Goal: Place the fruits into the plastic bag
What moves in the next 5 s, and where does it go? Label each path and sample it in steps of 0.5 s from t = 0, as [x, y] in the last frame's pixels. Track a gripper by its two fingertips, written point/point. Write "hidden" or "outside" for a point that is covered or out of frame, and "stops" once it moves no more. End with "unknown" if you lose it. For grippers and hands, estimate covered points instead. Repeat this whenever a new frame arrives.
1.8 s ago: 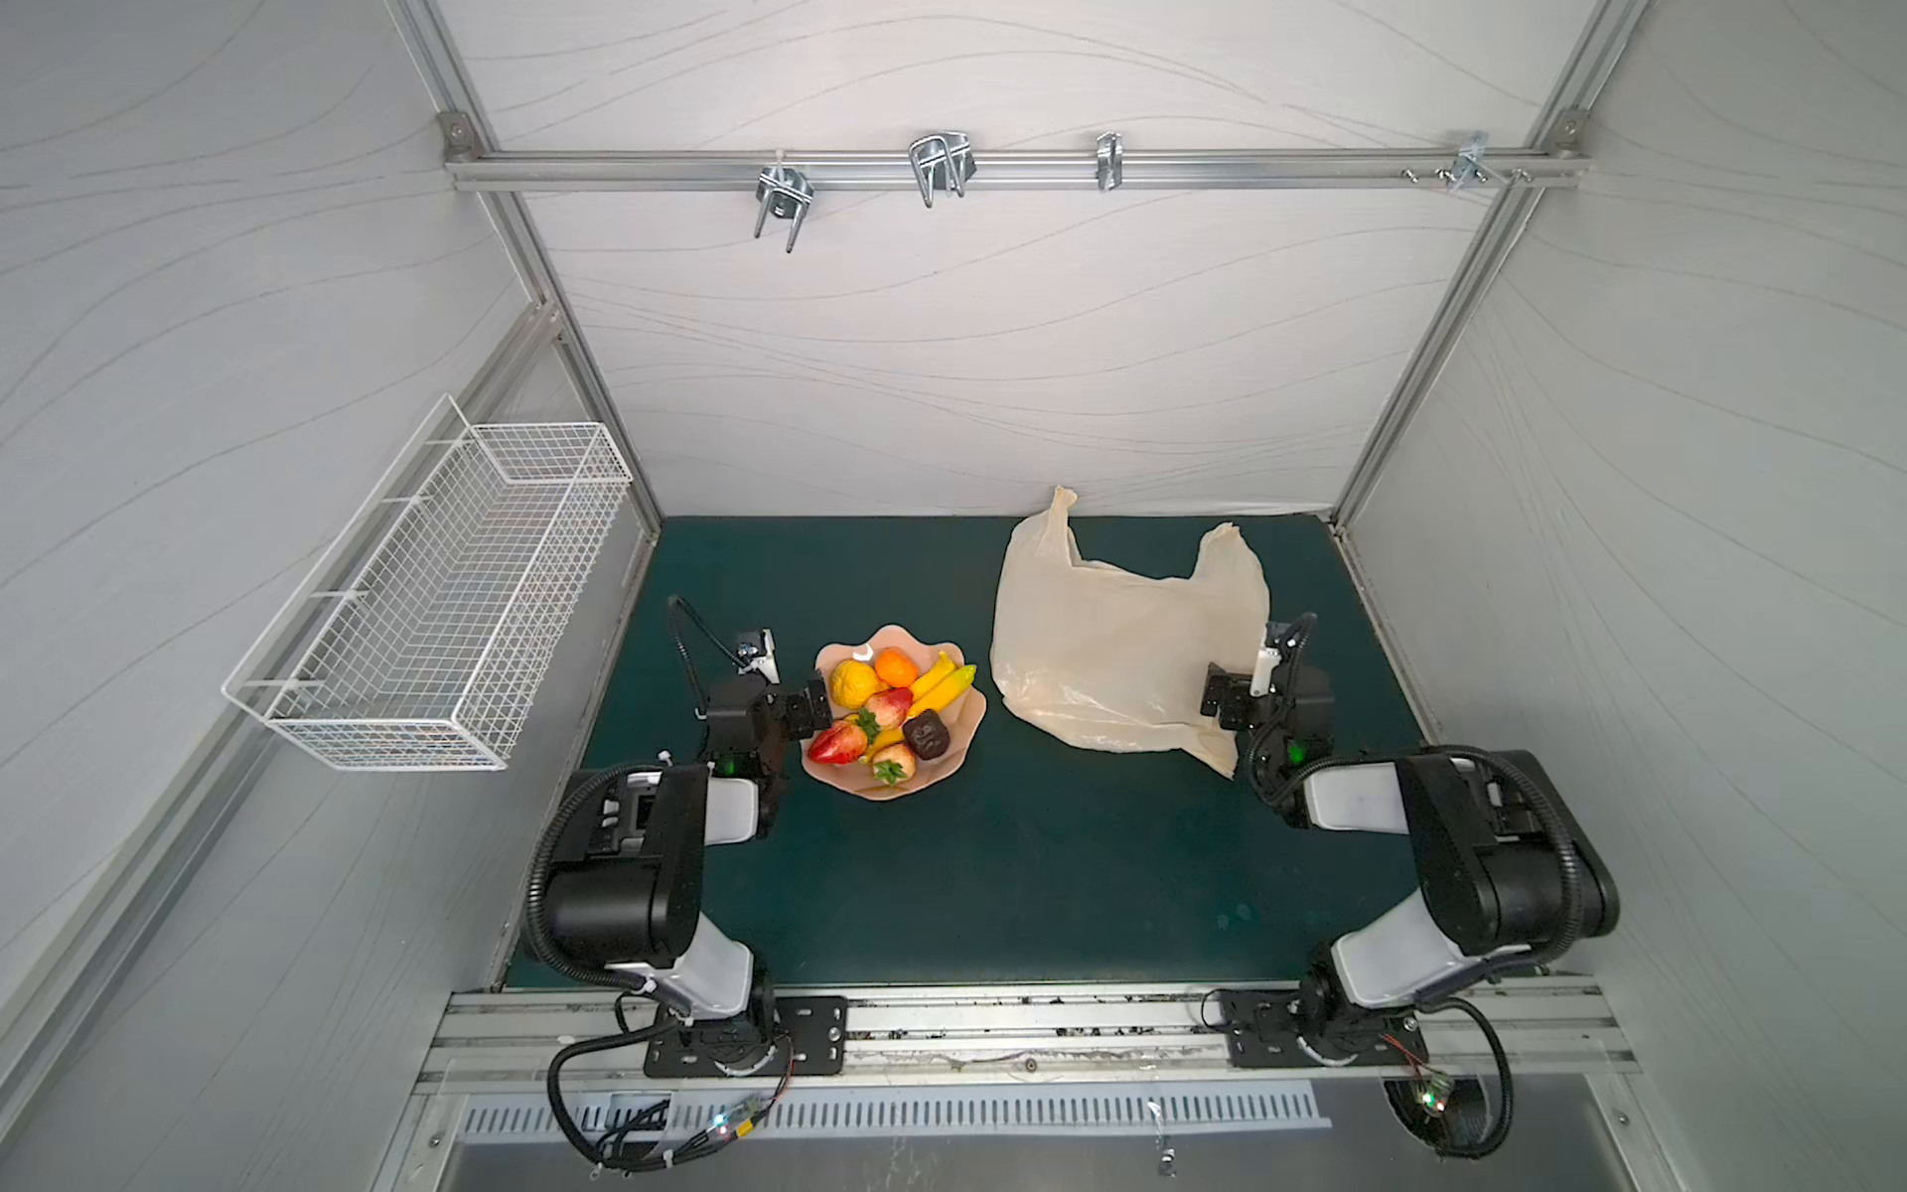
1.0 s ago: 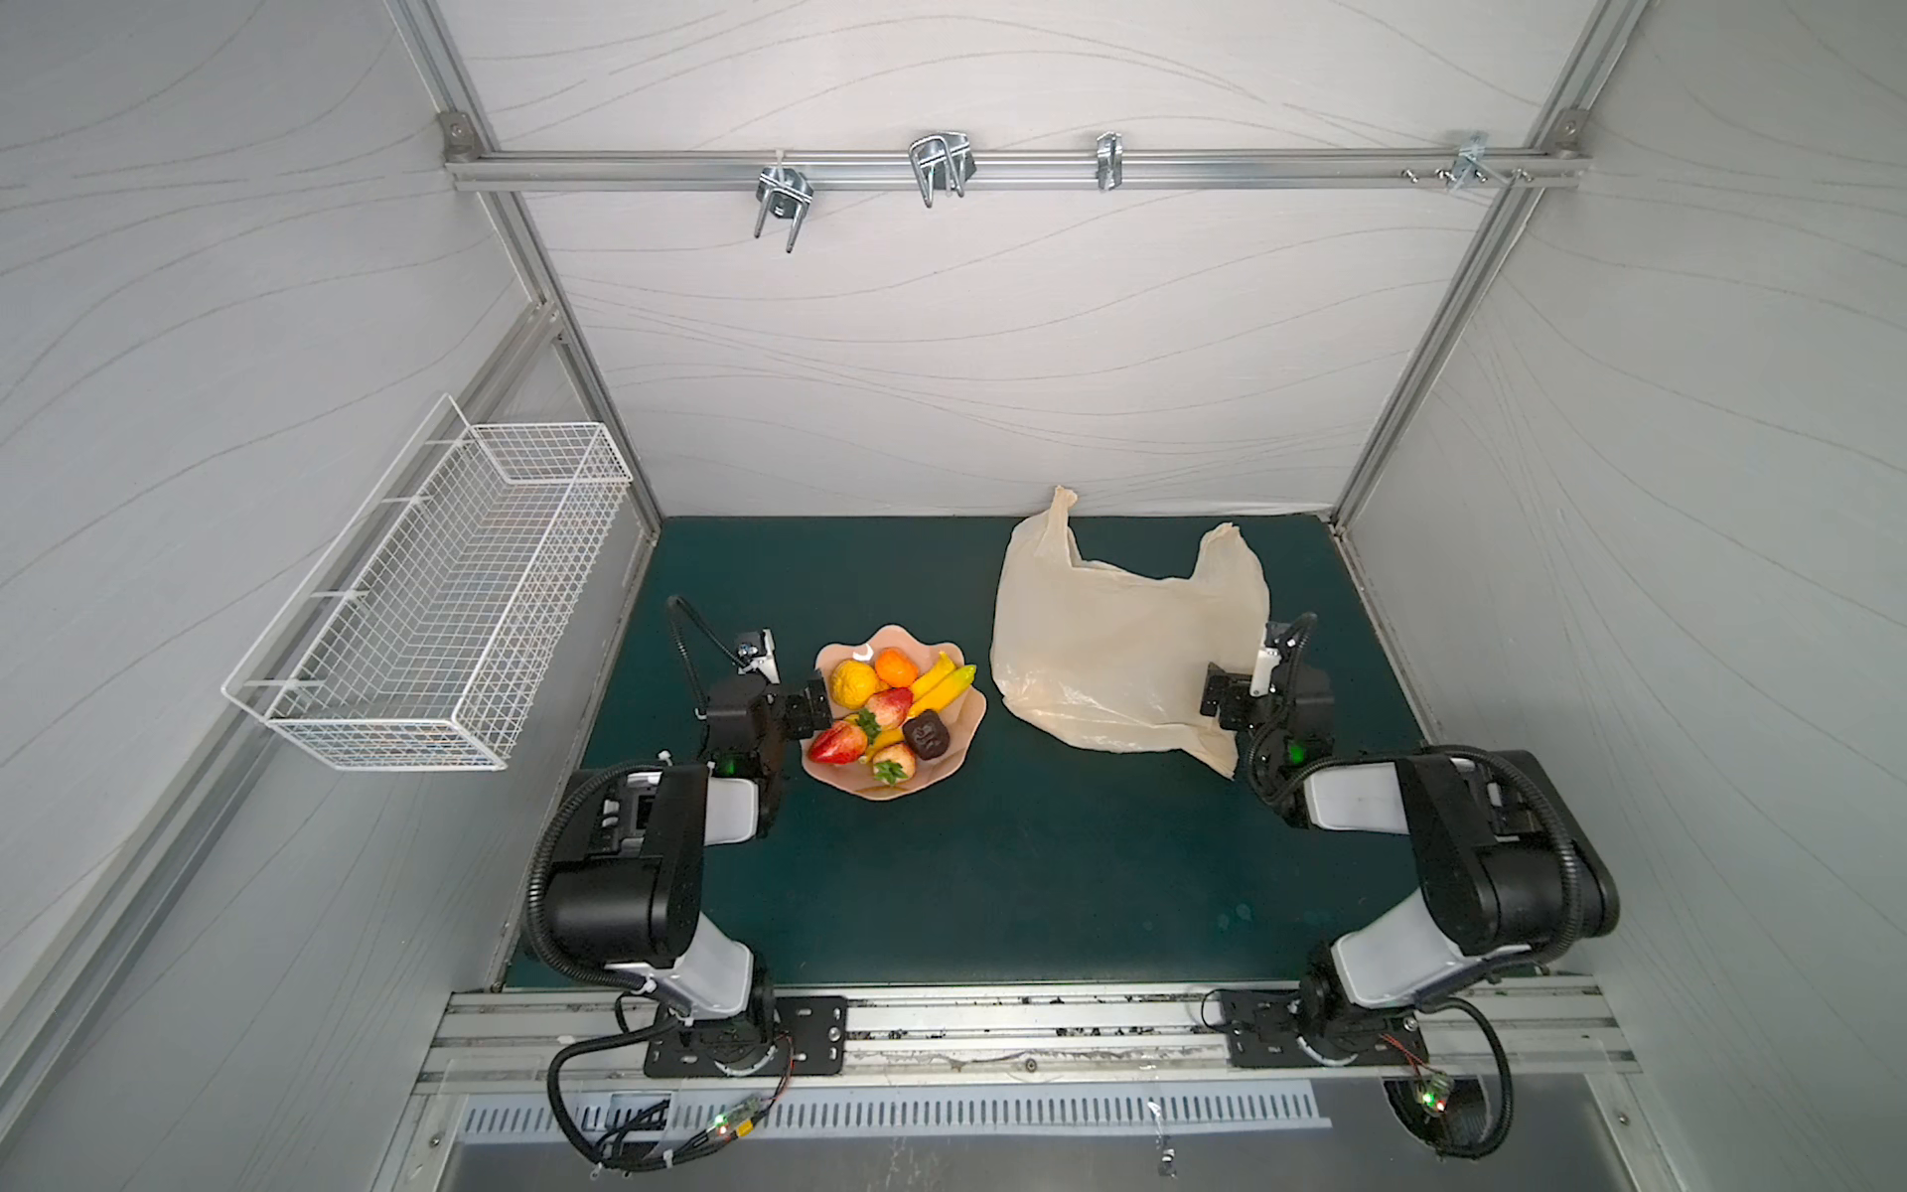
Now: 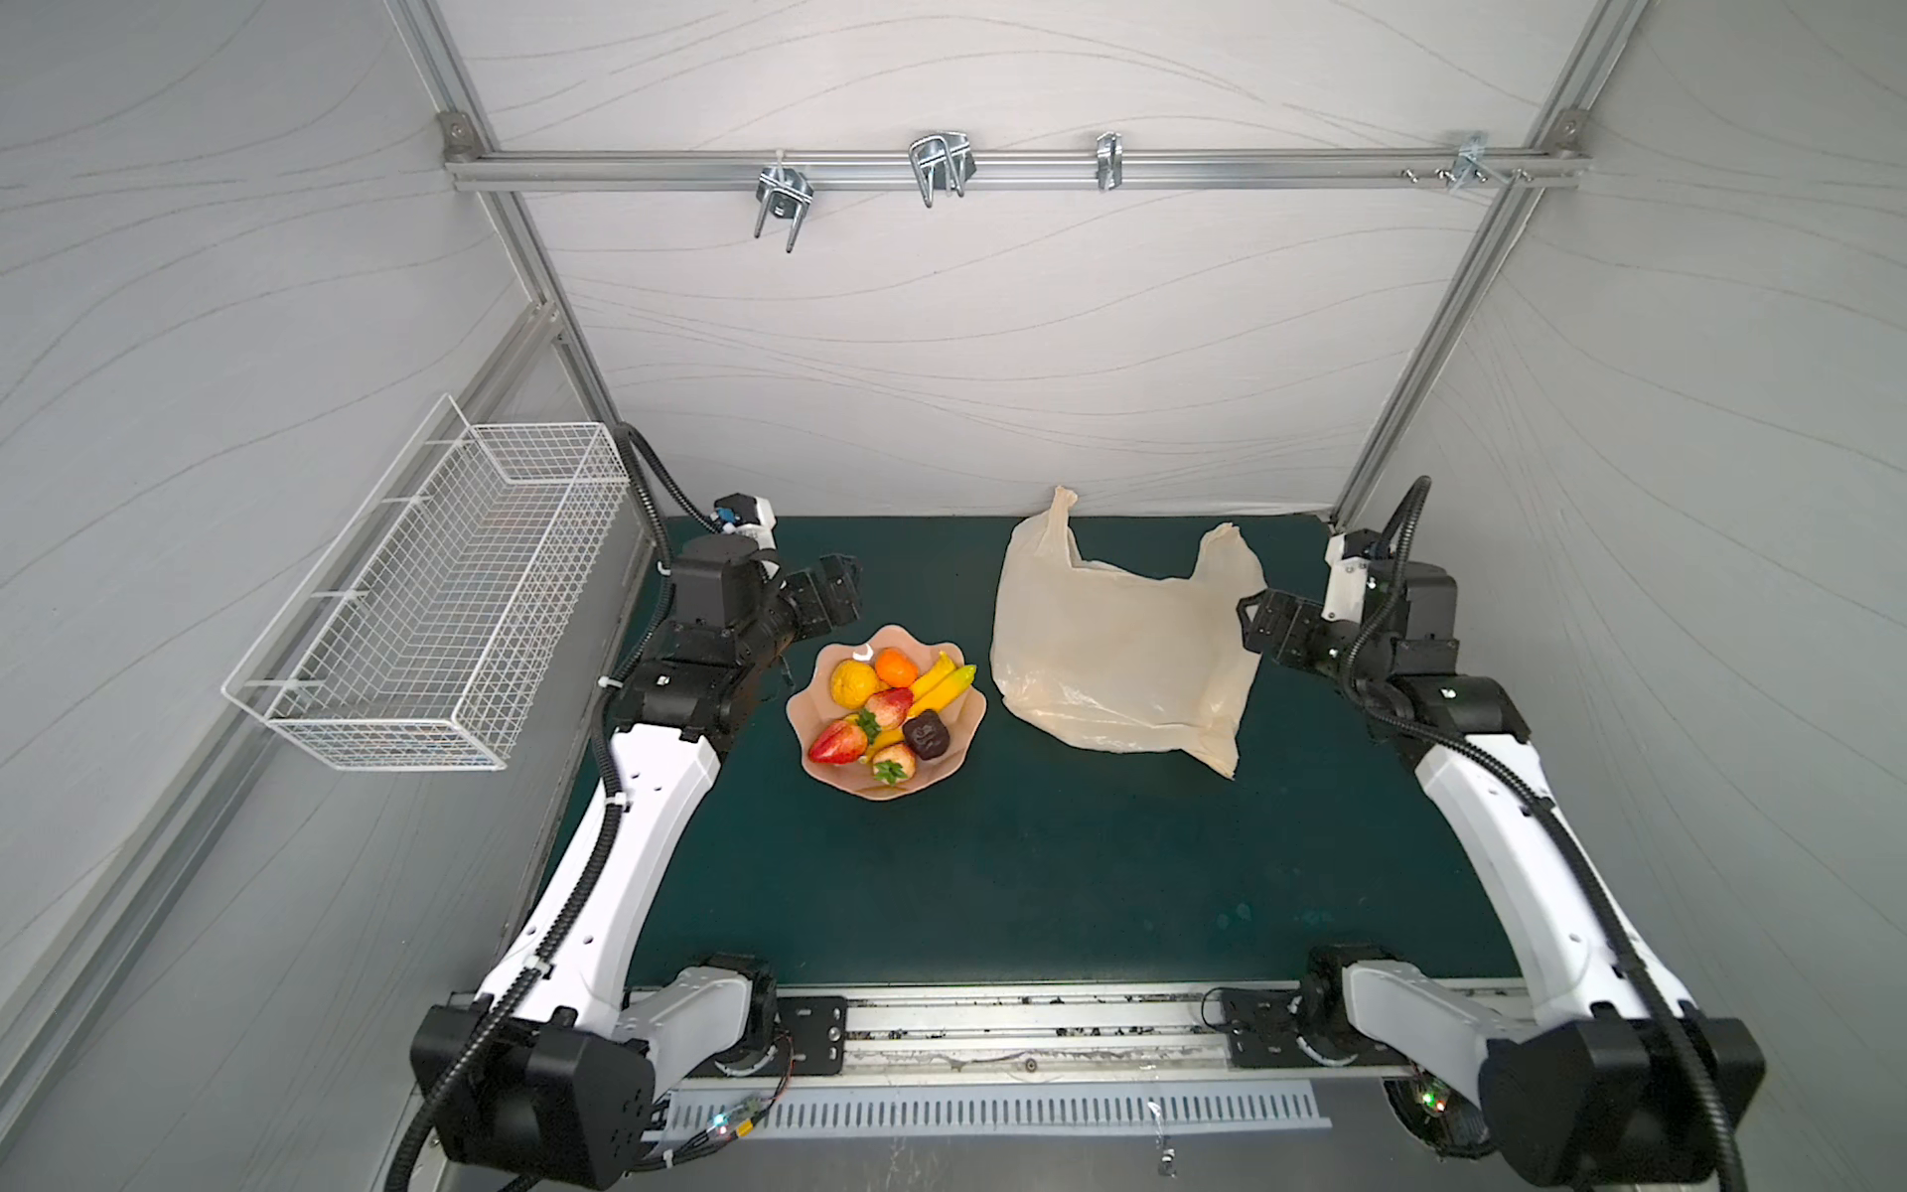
cream plastic bag: [1126, 641] [1126, 641] [1126, 641] [1126, 641] [1126, 641] [1126, 641] [1128, 642] [1129, 644] [1136, 669] [1148, 701] [1161, 727]
left gripper: [855, 614]/[852, 563] [979, 677]/[969, 629] [1075, 726]/[1060, 678] [1084, 735]/[1071, 688] [1074, 715]/[1062, 669] [1049, 677]/[1035, 634] [1053, 666]/[1031, 621] [1072, 696]/[1045, 648] [1048, 704]/[1055, 656] [1045, 661]/[1059, 614] [1064, 596]/[1050, 551]
right gripper: [1243, 647]/[1240, 602] [1227, 671]/[1245, 629] [1216, 694]/[1247, 655] [1233, 720]/[1257, 683] [1198, 763]/[1228, 723] [1160, 766]/[1200, 727] [1199, 693]/[1237, 660] [1226, 670]/[1254, 634] [1206, 715]/[1233, 681] [1228, 719]/[1260, 683] [1283, 682]/[1318, 640]

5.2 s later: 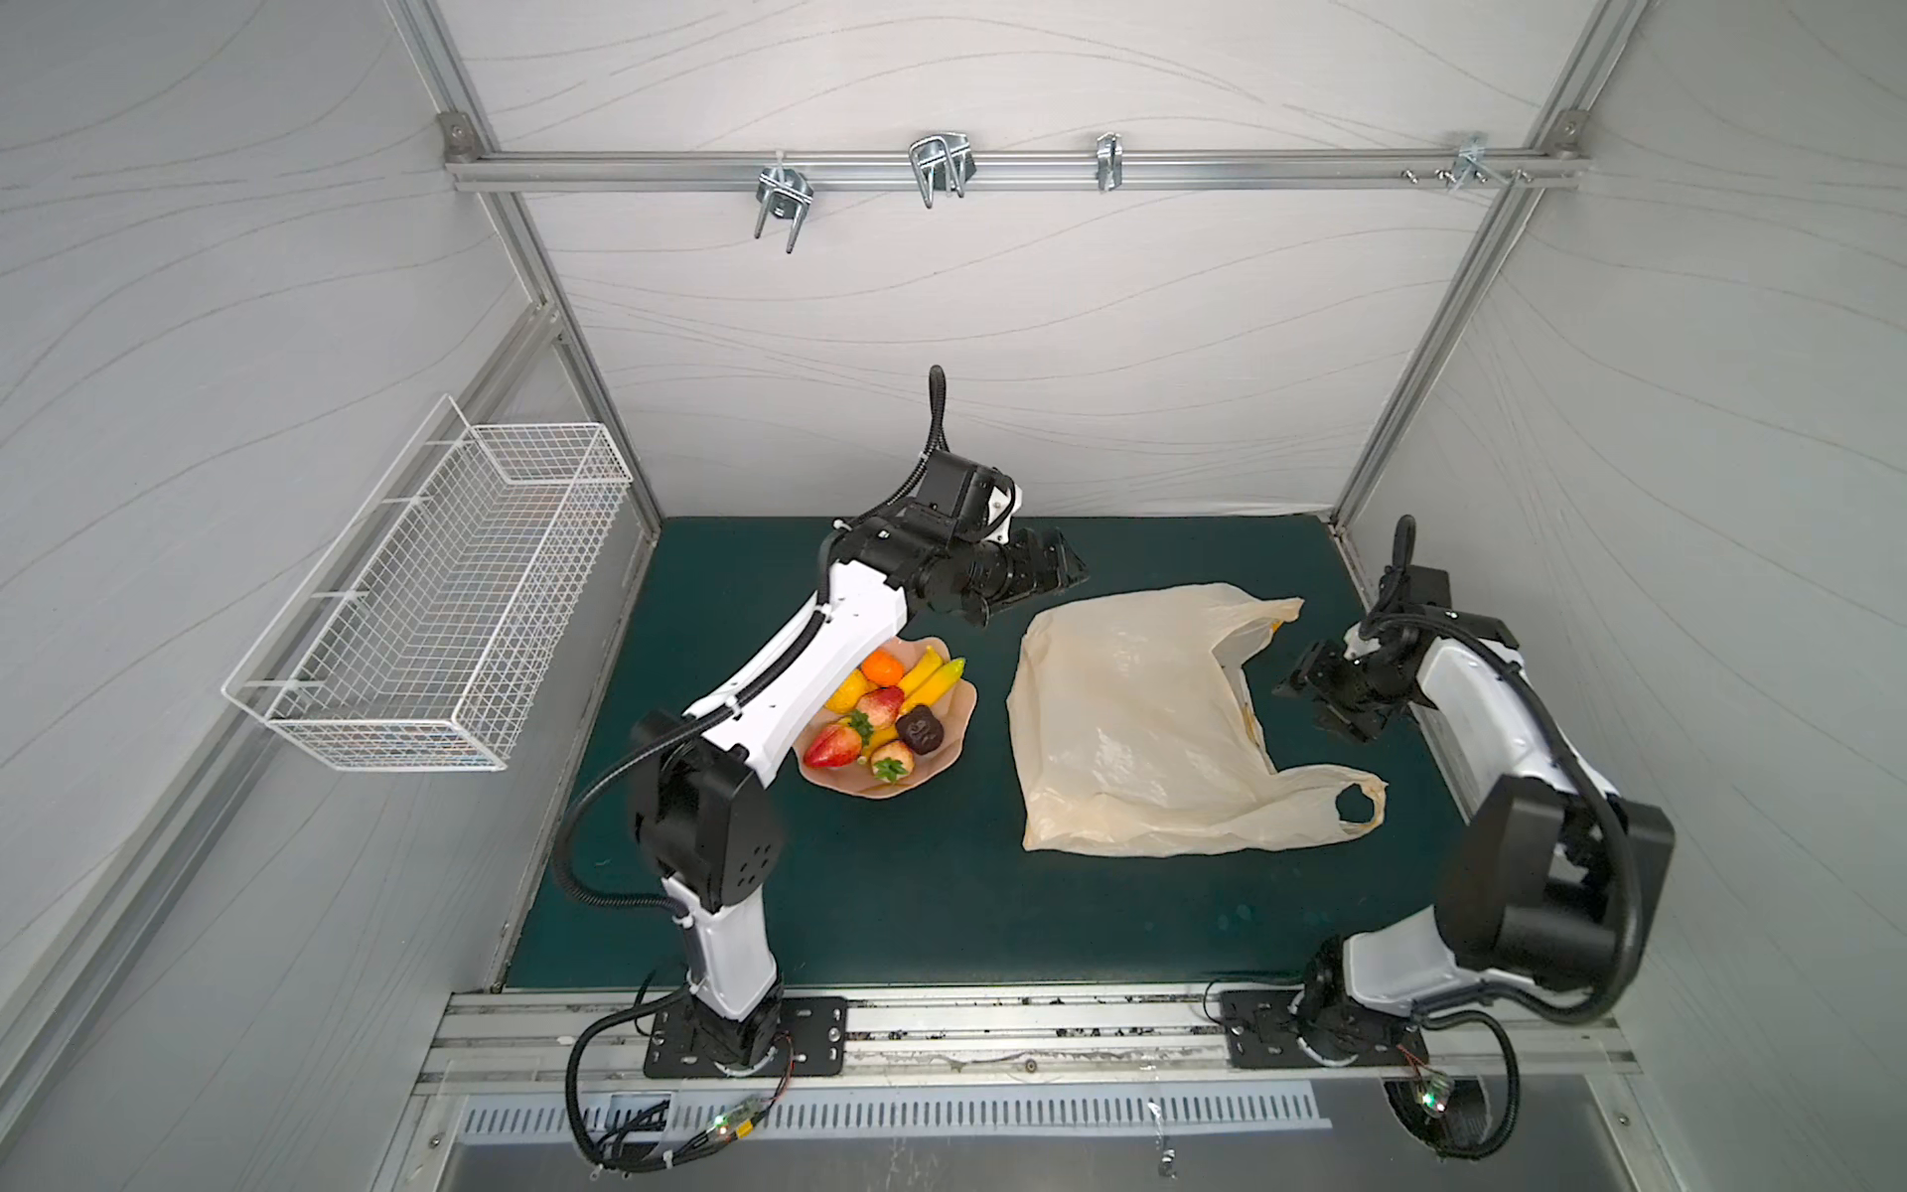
cream plastic bag: [1162, 730] [1162, 730] [1163, 729] [1173, 719] [1239, 651] [1231, 563] [1174, 698] [1147, 766] [1145, 761] [1142, 756] [1132, 740]
pink scalloped bowl: [879, 712] [877, 712] [870, 712] [872, 712] [878, 712] [879, 710] [843, 709] stops
red strawberry: [837, 742] [835, 742] [831, 742] [831, 742] hidden hidden [790, 745] stops
red-yellow peach: [879, 706] hidden hidden hidden hidden hidden [834, 709] [828, 706] [828, 706] [828, 706] hidden
dark purple fruit: [921, 730] [921, 730] [921, 730] [921, 730] [921, 730] [921, 730] [882, 728] stops
left gripper: [1079, 578]/[1061, 536] [1064, 705]/[1051, 656] [1045, 754]/[1036, 704] [1028, 758]/[1026, 710] [1040, 716]/[1061, 692] [1084, 684]/[1118, 666] [940, 718]/[974, 687] [914, 694]/[945, 663] [907, 684]/[908, 641] [880, 674]/[866, 625] [861, 698]/[848, 647]
right gripper: [1281, 694]/[1311, 656] [1244, 707]/[1259, 663] [1252, 713]/[1252, 672] [1256, 677]/[1261, 658] [1287, 603]/[1293, 591] [1201, 591]/[1207, 579] [1090, 700]/[1099, 691] [1060, 740]/[1072, 734] [1053, 760]/[1067, 752] [1054, 782]/[1067, 773] [1055, 755]/[1067, 746]

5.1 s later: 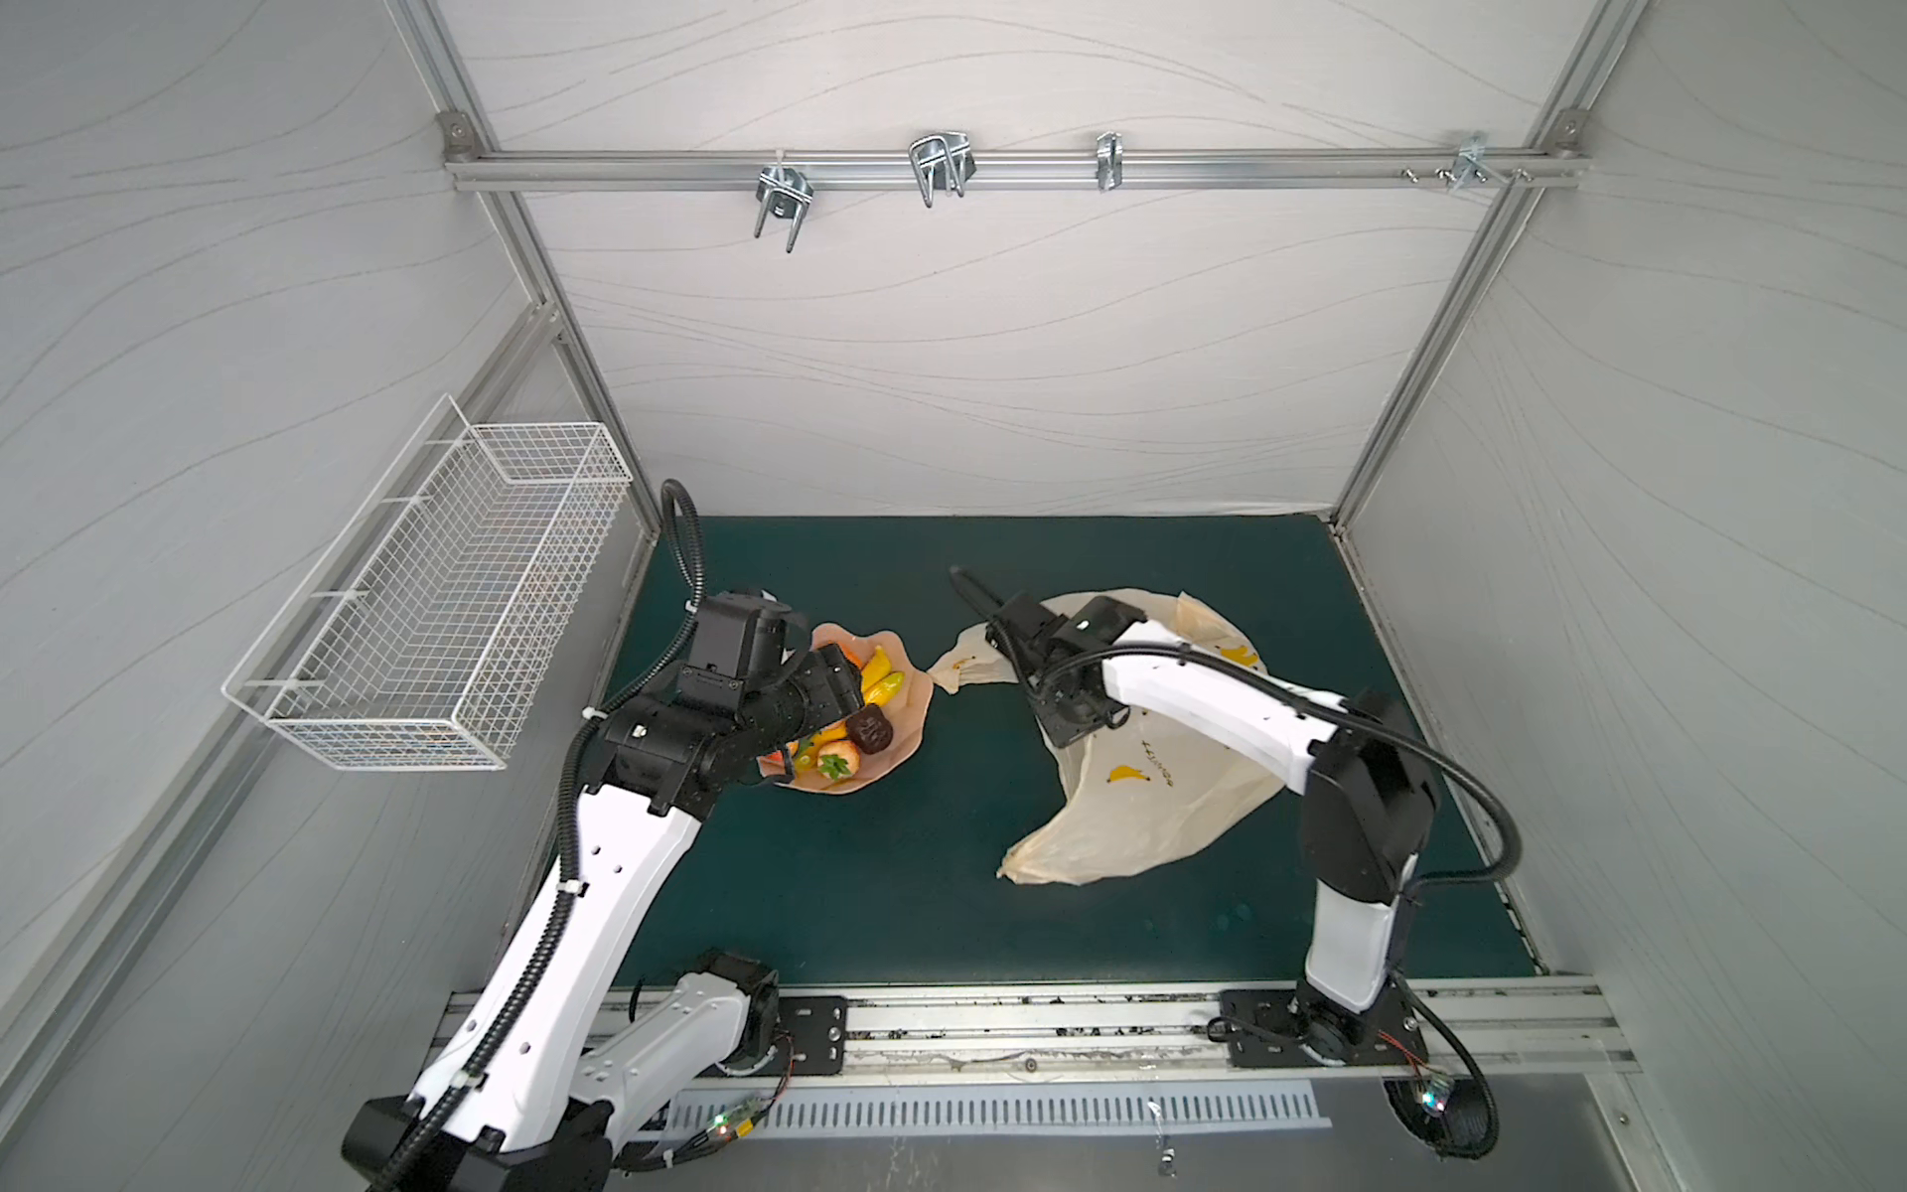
cream plastic bag: [1129, 736] [1129, 697] [1126, 715] stops
red strawberry: [781, 739] hidden [781, 739] [781, 739] [781, 739] [781, 739] [781, 739] [781, 739] hidden [877, 681] [956, 726]
left gripper: [858, 706]/[846, 656] [879, 727]/[864, 670] [861, 730]/[855, 676] [777, 726]/[796, 688] [771, 736]/[799, 700] [763, 755]/[798, 716] [764, 756]/[796, 719] [772, 737]/[801, 704] [796, 700]/[817, 664] [873, 710]/[883, 668] [949, 754]/[964, 715]
right gripper: [1055, 745]/[1067, 736] [1097, 682]/[1105, 676] stops

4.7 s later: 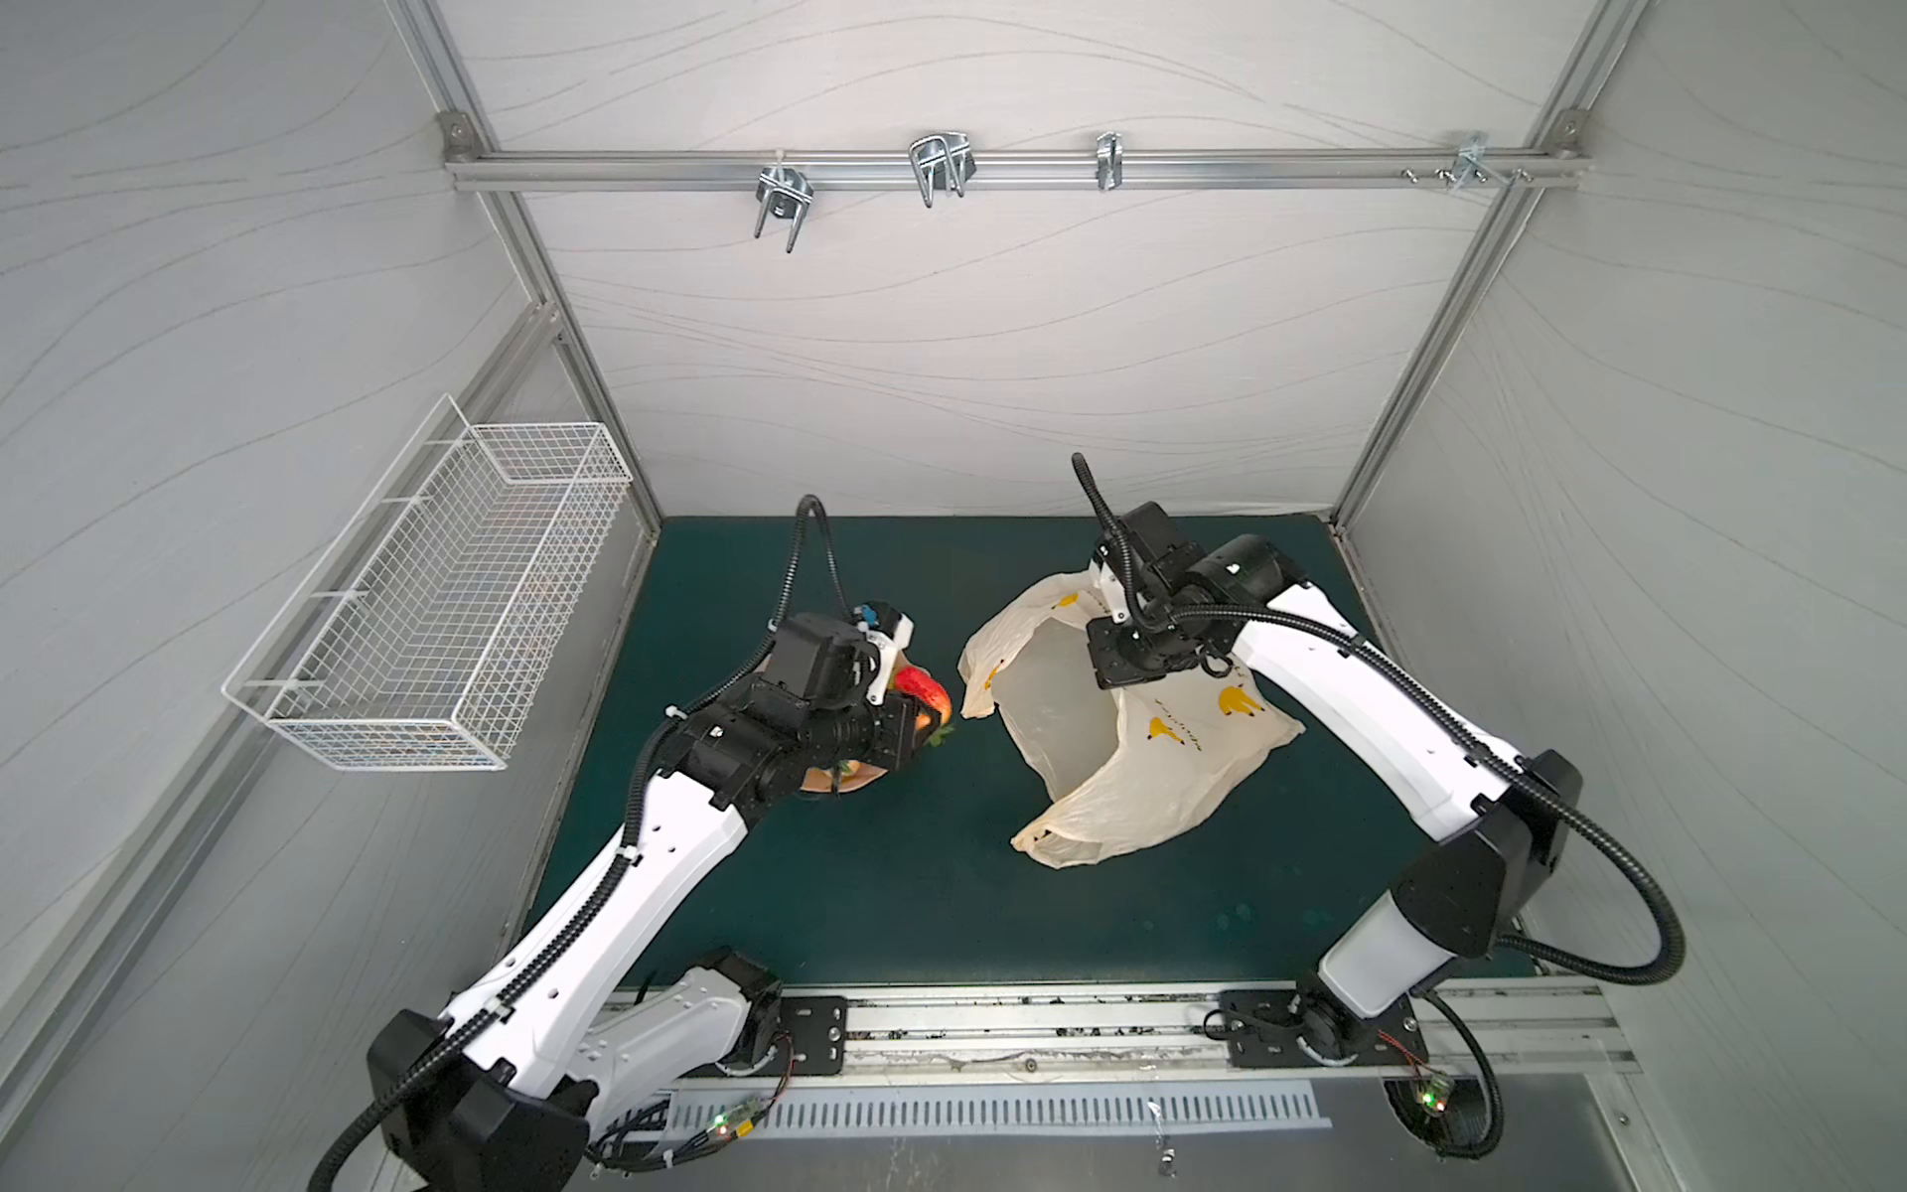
cream plastic bag: [1126, 718] [1128, 720] [1133, 725] [1138, 754] [1123, 782] [1096, 753] [1087, 740] [1085, 740] [1067, 735] [1071, 736] [1087, 740]
red strawberry: [921, 700] [974, 738] [1028, 764] [1067, 748] hidden hidden hidden hidden hidden hidden hidden
left gripper: [915, 730]/[927, 688] [966, 767]/[983, 728] [1018, 789]/[1039, 754] [1066, 754]/[1086, 723] [1082, 719]/[1102, 690] [1055, 725]/[1078, 687] [1040, 730]/[1064, 687] [1029, 721]/[1051, 678] [1001, 709]/[1019, 671] [941, 714]/[955, 672] [865, 713]/[873, 660]
right gripper: [1100, 685]/[1109, 679] [1100, 687]/[1109, 681] [1099, 691]/[1108, 685] [1089, 698]/[1097, 691] [1073, 685]/[1079, 676] [1059, 670]/[1065, 661] [1052, 665]/[1058, 656] [1048, 662]/[1054, 653] [1045, 661]/[1051, 652] [1056, 670]/[1062, 661] [1064, 675]/[1070, 666]

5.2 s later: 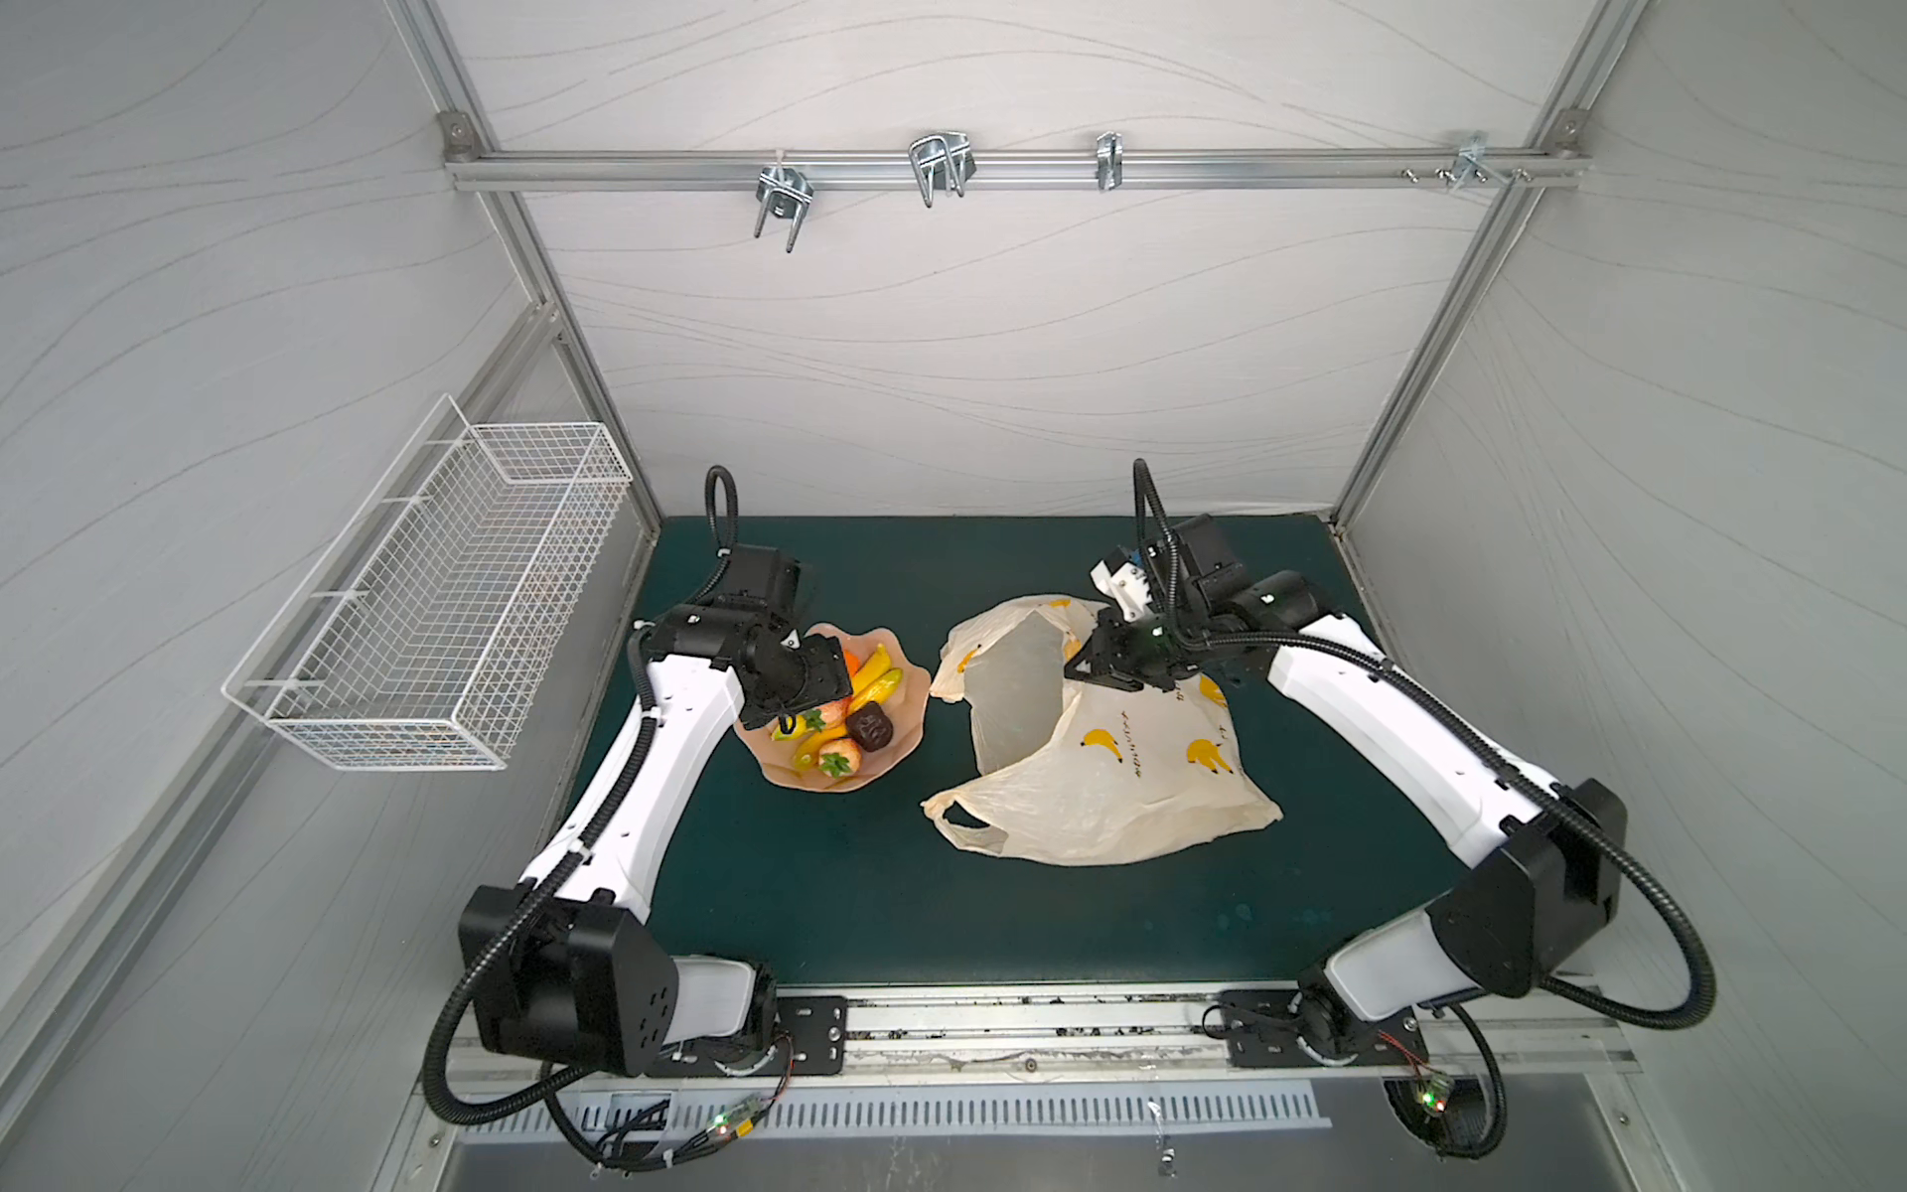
red-yellow peach: [828, 706] [828, 706] [828, 706] [828, 706] [820, 667] [828, 620] [920, 644] [977, 688] [1007, 751] [1019, 754] hidden
left gripper: [834, 712]/[840, 656] [834, 718]/[846, 670] [816, 724]/[849, 691] [816, 721]/[846, 694] [808, 685]/[841, 658] [821, 644]/[835, 608] [911, 671]/[923, 633] [959, 718]/[980, 682] [992, 772]/[1013, 739] [1007, 775]/[1031, 742] [1034, 757]/[1058, 724]

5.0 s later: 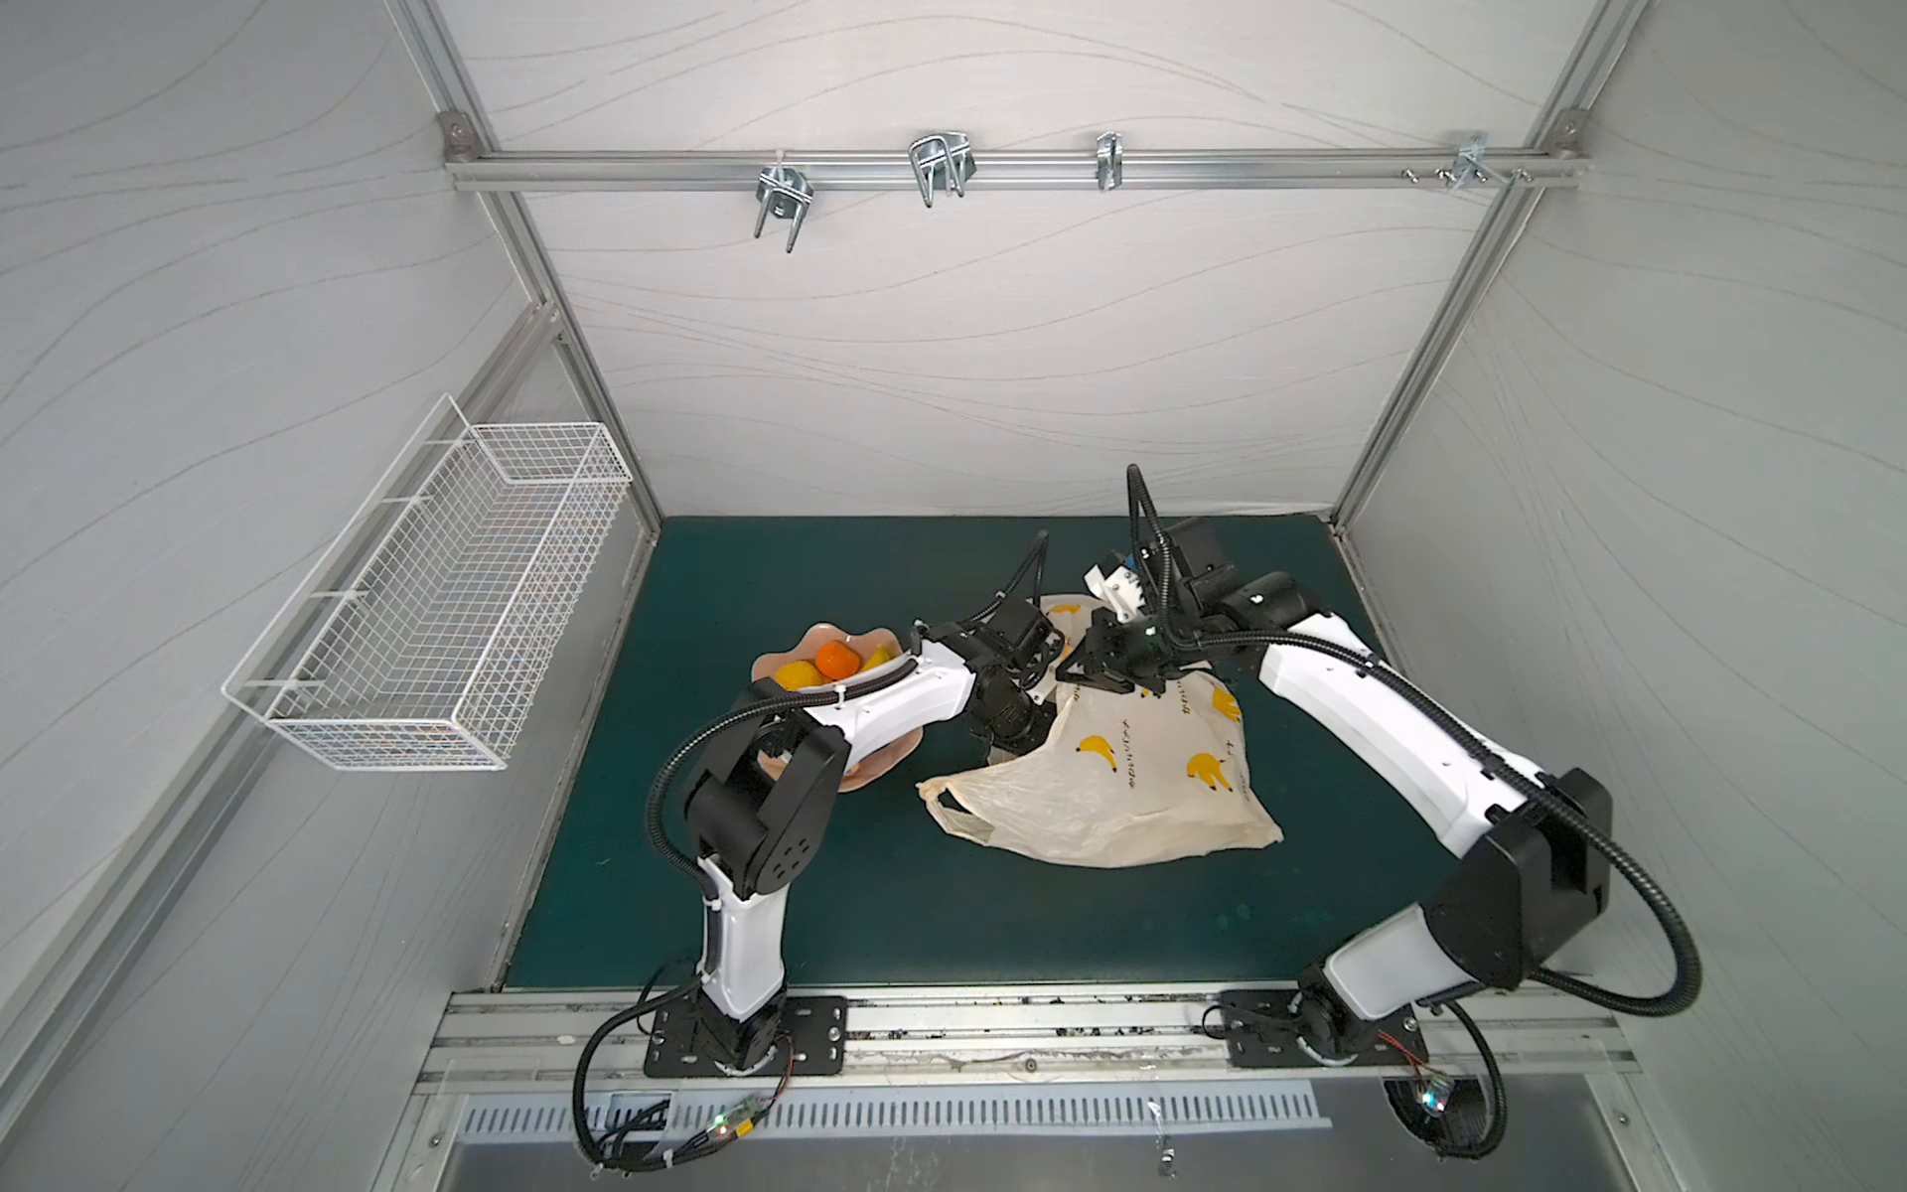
left gripper: [1034, 757]/[1058, 724] [1061, 727]/[1088, 691] [1055, 724]/[1082, 682] [1010, 706]/[1025, 673] [969, 705]/[966, 657] [914, 696]/[911, 648] [878, 716]/[881, 664] [868, 731]/[887, 686] [857, 741]/[892, 709] [852, 742]/[891, 721] [852, 742]/[891, 724]

